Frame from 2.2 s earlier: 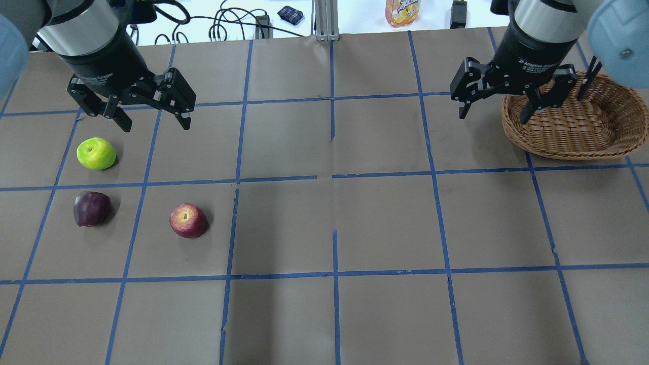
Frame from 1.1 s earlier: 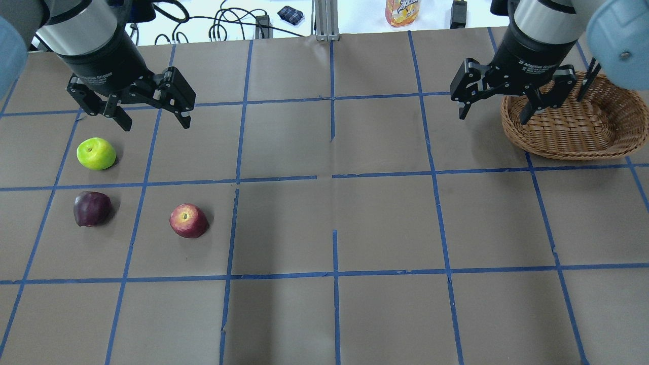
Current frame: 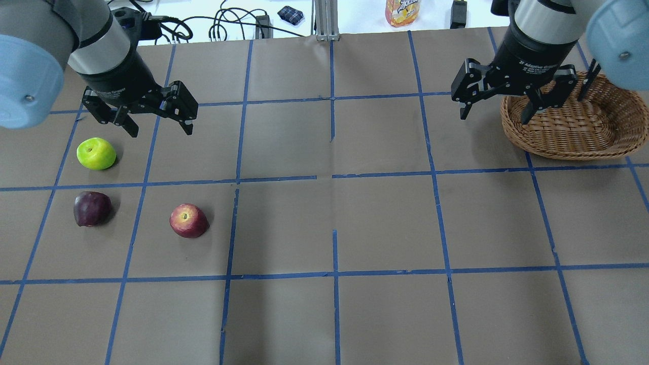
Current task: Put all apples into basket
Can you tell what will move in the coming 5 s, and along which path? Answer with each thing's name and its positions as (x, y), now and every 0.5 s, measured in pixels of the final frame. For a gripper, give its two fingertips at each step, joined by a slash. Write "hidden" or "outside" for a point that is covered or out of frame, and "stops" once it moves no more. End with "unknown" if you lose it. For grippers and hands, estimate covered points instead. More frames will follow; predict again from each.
red apple: (189, 221) (189, 221) (189, 221) (189, 221) (189, 221) (189, 221) (189, 221) (189, 221) (189, 221) (189, 221) (216, 205)
robot's left gripper: (139, 133)/(189, 130) (128, 137)/(174, 131) (138, 144)/(182, 138) (135, 183)/(177, 179) (153, 207)/(192, 203) (154, 212)/(193, 207) (158, 213)/(197, 208) (161, 217)/(199, 211) (164, 222)/(201, 216) (166, 228)/(204, 222) (171, 214)/(200, 209)

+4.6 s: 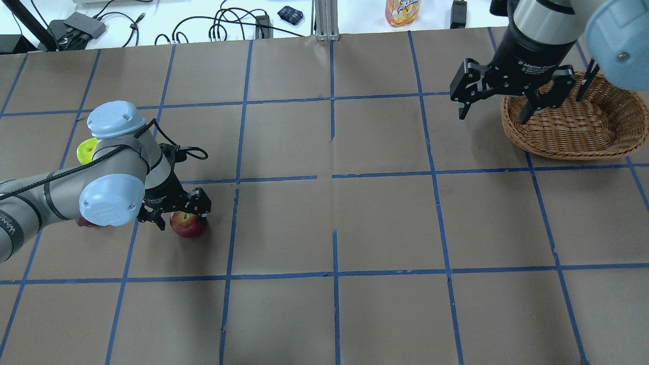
red apple: (189, 221) (224, 201) (259, 180) (295, 160) (323, 157) (340, 155) stops
robot's left gripper: (166, 227)/(204, 222) (172, 210)/(201, 204) (211, 178)/(239, 167) (291, 164)/(318, 151) (319, 160)/(349, 146) (275, 125)/(311, 115) (136, 123)/(177, 120) (65, 174)/(103, 174) (68, 197)/(103, 200) (67, 201)/(102, 205) (77, 210)/(110, 212)
robot's right gripper: (463, 115)/(519, 120) (464, 116)/(520, 120) (464, 115)/(519, 120) (465, 114)/(520, 119) (471, 99)/(525, 105) (456, 108)/(504, 114) (392, 112)/(434, 123) (346, 129)/(383, 141) (333, 146)/(367, 156) (329, 148)/(362, 158) (324, 142)/(357, 153)

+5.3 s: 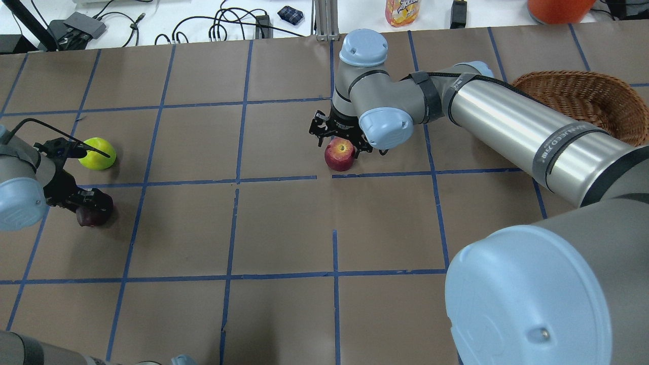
red apple: (340, 155) (341, 152) (380, 140) (472, 126) (576, 116) (612, 121) (617, 123) (617, 125) (617, 127) (617, 127) hidden
dark purple apple: (94, 209) (149, 183) (208, 173) (256, 165) (303, 158) (315, 160) stops
robot's left gripper: (82, 207)/(110, 208) (139, 183)/(168, 178) (205, 175)/(233, 167) (266, 166)/(293, 157) (294, 161)/(320, 151) (301, 164)/(328, 153) (298, 160)/(327, 148) (257, 143)/(291, 128) (144, 134)/(181, 134) (73, 131)/(108, 134) (67, 134)/(99, 137)
robot's right gripper: (323, 147)/(356, 158) (326, 151)/(354, 160) (381, 135)/(412, 142) (504, 115)/(540, 120) (571, 116)/(608, 118) (599, 122)/(635, 123) (601, 120)/(635, 121) (599, 110)/(643, 111) (520, 94)/(566, 98) (394, 113)/(436, 117) (329, 131)/(368, 131)

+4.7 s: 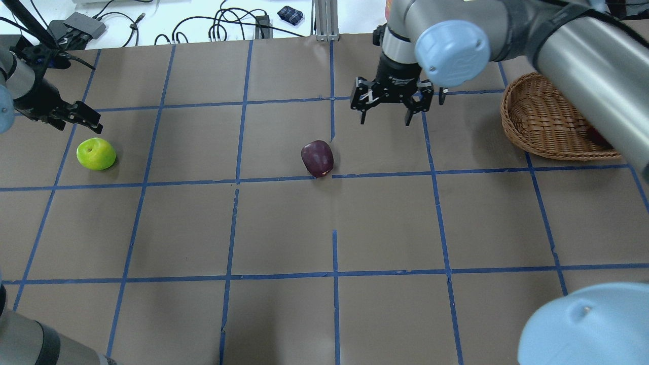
dark purple apple: (317, 158) (317, 158) (317, 158) (319, 160) (321, 157) (406, 135) (496, 112) (562, 112) (583, 121) (577, 126) (574, 124)
green apple: (96, 154) (96, 154) (97, 156) (97, 156) (97, 156) (157, 141) (222, 125) (294, 138) (327, 157) stops
robot's left gripper: (65, 128)/(100, 130) (63, 144)/(94, 145) (68, 147)/(100, 147) (73, 149)/(104, 148) (87, 158)/(116, 157) (98, 150)/(125, 145) (212, 130)/(241, 120) (295, 150)/(324, 140) (316, 160)/(346, 149) (249, 113)/(287, 106) (134, 72)/(182, 67)
robot's right gripper: (355, 123)/(395, 124) (315, 141)/(352, 140) (304, 155)/(339, 155) (304, 161)/(338, 161) (306, 156)/(337, 157) (345, 133)/(377, 135) (478, 111)/(515, 112) (562, 113)/(597, 111) (570, 119)/(604, 116) (571, 116)/(613, 112) (559, 107)/(603, 104)

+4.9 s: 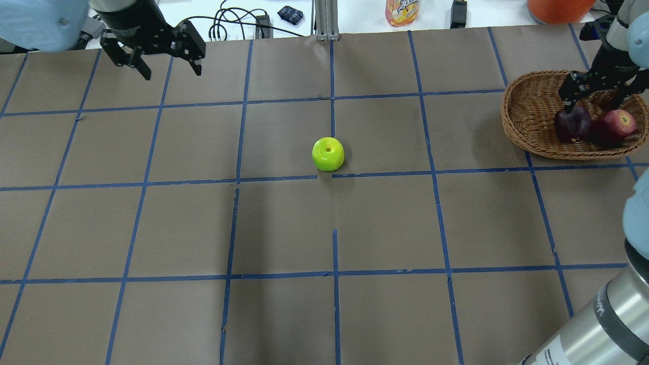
green apple: (329, 154) (329, 154) (329, 154) (329, 154) (327, 154) (325, 153) (323, 152) (370, 130) (430, 107) (514, 103) (552, 106)
robot's left gripper: (156, 79)/(202, 74) (104, 78)/(155, 71) (126, 90)/(179, 86) (115, 98)/(170, 91) (122, 100)/(178, 92) (142, 110)/(195, 101) (124, 125)/(180, 118) (123, 129)/(181, 123) (112, 105)/(170, 104) (107, 103)/(166, 103) (119, 100)/(176, 97)
robot's right gripper: (570, 110)/(613, 107) (475, 98)/(519, 101) (363, 118)/(402, 129) (325, 129)/(358, 144) (317, 143)/(349, 156) (311, 153)/(343, 166) (310, 151)/(337, 163) (344, 130)/(373, 141) (437, 107)/(473, 114) (522, 104)/(560, 108) (532, 110)/(568, 113)

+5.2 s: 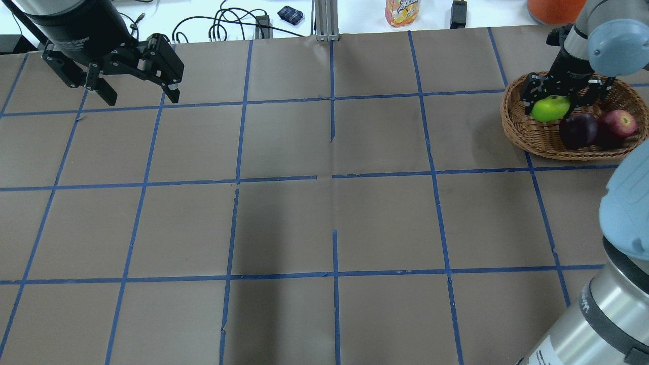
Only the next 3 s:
green apple: (550, 107) (545, 116) (541, 126) stops
robot's left gripper: (118, 101)/(176, 98) (118, 104)/(176, 101) (117, 104)/(175, 101) (112, 109)/(170, 105) (106, 112)/(166, 110) (108, 115)/(167, 113) (110, 120)/(169, 117)
robot's right gripper: (530, 112)/(565, 115) (528, 113)/(567, 116) (527, 101)/(570, 103) (486, 107)/(537, 107) (478, 129)/(532, 132) (472, 131)/(527, 135) (465, 135)/(521, 138)

